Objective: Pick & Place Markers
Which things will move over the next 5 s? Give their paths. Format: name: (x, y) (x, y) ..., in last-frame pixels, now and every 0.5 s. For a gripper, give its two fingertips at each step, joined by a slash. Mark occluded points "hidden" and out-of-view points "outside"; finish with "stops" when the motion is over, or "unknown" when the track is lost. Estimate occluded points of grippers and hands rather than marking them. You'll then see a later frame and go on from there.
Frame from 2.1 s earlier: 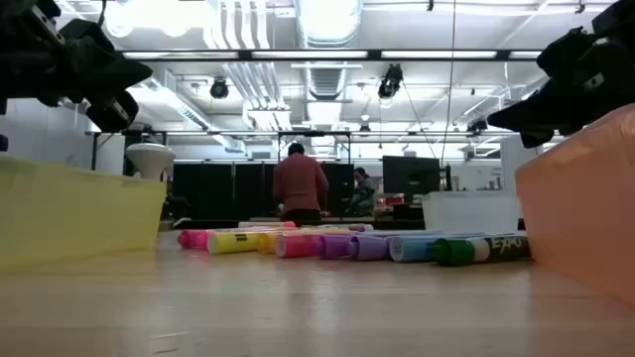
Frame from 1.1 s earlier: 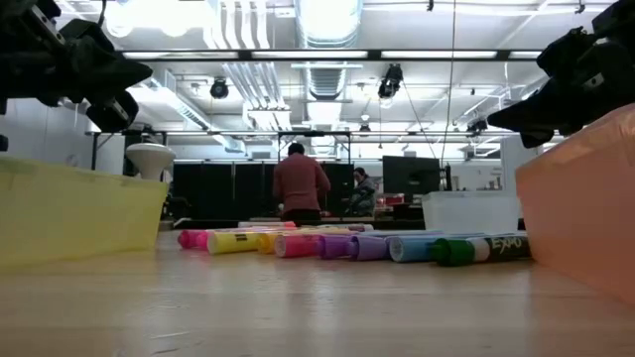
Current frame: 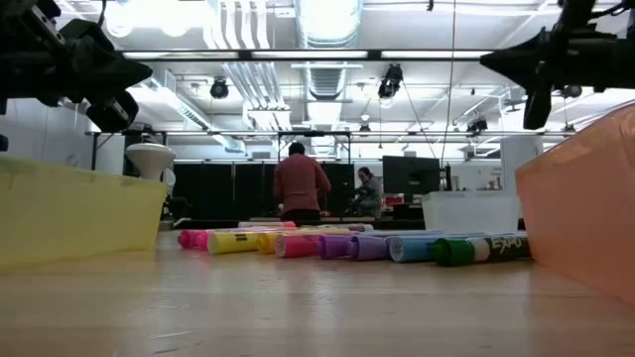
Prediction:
marker with yellow-orange cap: hidden hidden hidden hidden hidden hidden hidden hidden hidden (456, 147) (462, 184)
robot's left gripper: (151, 82)/(151, 82) (151, 82)/(151, 82) (152, 82)/(152, 82) (157, 73)/(157, 73) (158, 75)/(158, 75) (159, 75)/(159, 75) (159, 75)/(159, 75) (160, 76)/(160, 76) (161, 79)/(161, 79) (166, 84)/(166, 84) (167, 85)/(167, 84)
robot's right gripper: (478, 62)/(478, 62) (484, 41)/(484, 42) (510, 85)/(510, 86) (496, 109)/(497, 114) (536, 205)/(528, 207) (536, 235)/(528, 235) (522, 234)/(514, 233) (527, 251)/(523, 251) (481, 175)/(481, 176) (461, 154)/(463, 154) (456, 196)/(459, 196)

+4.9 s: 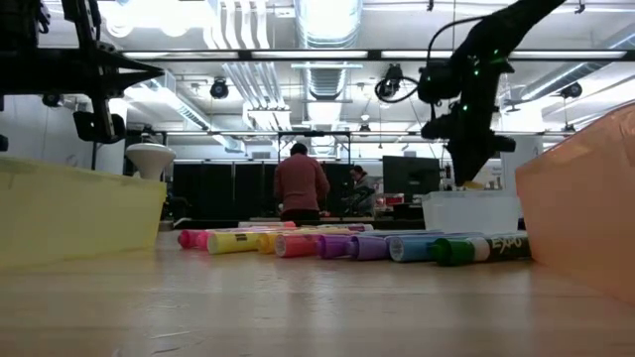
robot's right gripper: (458, 189)/(461, 189) (452, 218)/(455, 218) (448, 221)/(456, 221) (399, 153)/(404, 159) (329, 129)/(331, 135) (338, 189)/(337, 192) (343, 237)/(342, 237) (349, 245)/(348, 245) (356, 183)/(356, 183) (424, 155)/(425, 155) (467, 214)/(469, 214)

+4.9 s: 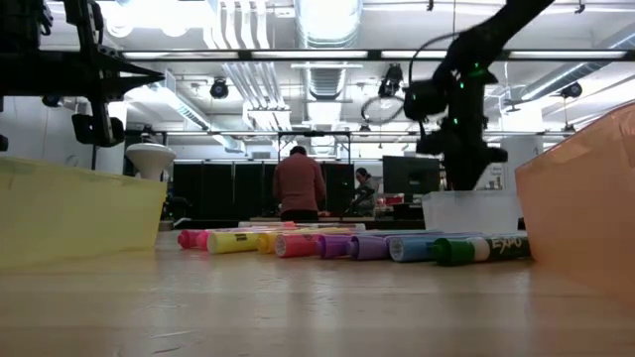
slim pale marker: (328, 230) (328, 230) (328, 230) (328, 230) (328, 230) (328, 230) (328, 216) (344, 160) (413, 160) hidden hidden
robot's right gripper: (462, 205)/(463, 205) (462, 217)/(469, 217) (361, 134)/(366, 140) (309, 117)/(312, 124) (305, 196)/(308, 199) (325, 241)/(325, 241) (335, 238)/(335, 238) (347, 145)/(348, 146) (440, 172)/(441, 172) (475, 220)/(481, 220) (416, 162)/(423, 169)

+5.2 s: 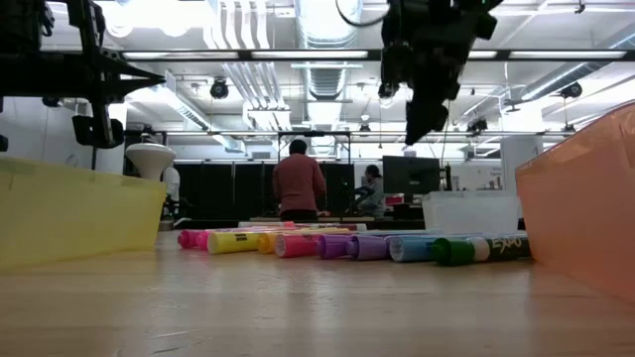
gray marker with dark cap: (429, 235) (429, 235) (429, 235) (427, 236) (425, 225) (427, 195) (429, 165) hidden hidden hidden hidden
robot's left gripper: (167, 93)/(167, 93) (167, 93)/(167, 93) (167, 96)/(167, 96) (168, 96)/(168, 96) (167, 98)/(167, 98) (167, 98)/(167, 98) (168, 94)/(168, 94) (173, 103)/(173, 103) stops
robot's right gripper: (409, 131)/(408, 143) (436, 156)/(425, 165) (458, 226)/(447, 230) (446, 251)/(436, 252) (433, 248)/(423, 249) (437, 254)/(434, 254) (413, 164)/(413, 164) (461, 174)/(463, 175) (455, 206)/(462, 207) (423, 159)/(434, 168) (417, 111)/(413, 123)

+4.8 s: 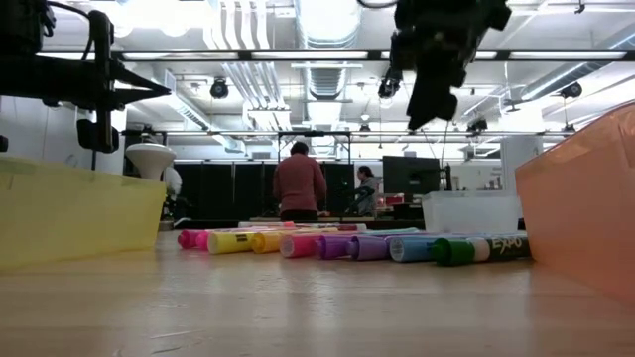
teal marker: (461, 238) (461, 238) (461, 238) (461, 238) (461, 215) (460, 192) (459, 169) hidden hidden hidden hidden
robot's left gripper: (173, 105)/(173, 105) (173, 103)/(173, 103) (173, 103)/(173, 103) (172, 107)/(172, 107) (172, 109)/(172, 109) (171, 109)/(171, 109) (171, 110)/(171, 110) (171, 111)/(171, 111) (171, 111)/(171, 111) (173, 102)/(173, 102) (172, 131)/(179, 112)
robot's right gripper: (409, 116)/(410, 129) (432, 125)/(426, 136) (468, 174)/(457, 179) (474, 223)/(460, 225) (457, 245)/(453, 245) (400, 173)/(400, 174) (459, 173)/(461, 173) (465, 212)/(469, 213) (442, 199)/(453, 200) (348, 118)/(355, 125) (359, 126)/(366, 133)

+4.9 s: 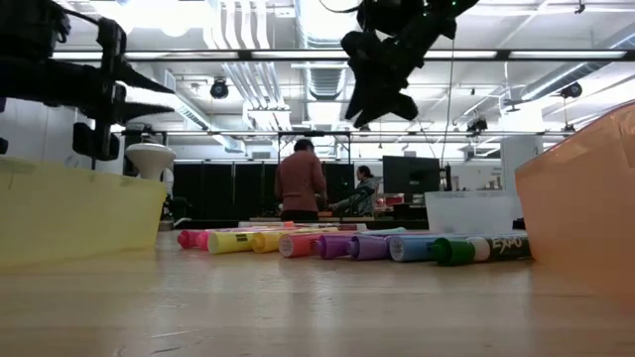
thin light gray pen: hidden hidden hidden hidden hidden (215, 226) (246, 177) (286, 106) (301, 72) (305, 60) (309, 64)
robot's left gripper: (172, 124)/(177, 109) (192, 147)/(207, 131) (223, 177)/(243, 169) (204, 207)/(225, 203) (198, 232)/(220, 231) (213, 228)/(216, 228) (240, 177)/(243, 176) (289, 94)/(290, 92) (303, 64)/(304, 61) (305, 58)/(306, 55) (302, 66)/(308, 46)
robot's right gripper: (349, 121)/(355, 128) (406, 143)/(410, 147) (424, 120)/(425, 122) (434, 113)/(434, 115) (437, 117)/(438, 120) (430, 115)/(431, 118) (413, 109)/(414, 112) (335, 42)/(338, 60) (305, 50)/(310, 72) (298, 57)/(300, 70) (315, 68)/(316, 71)

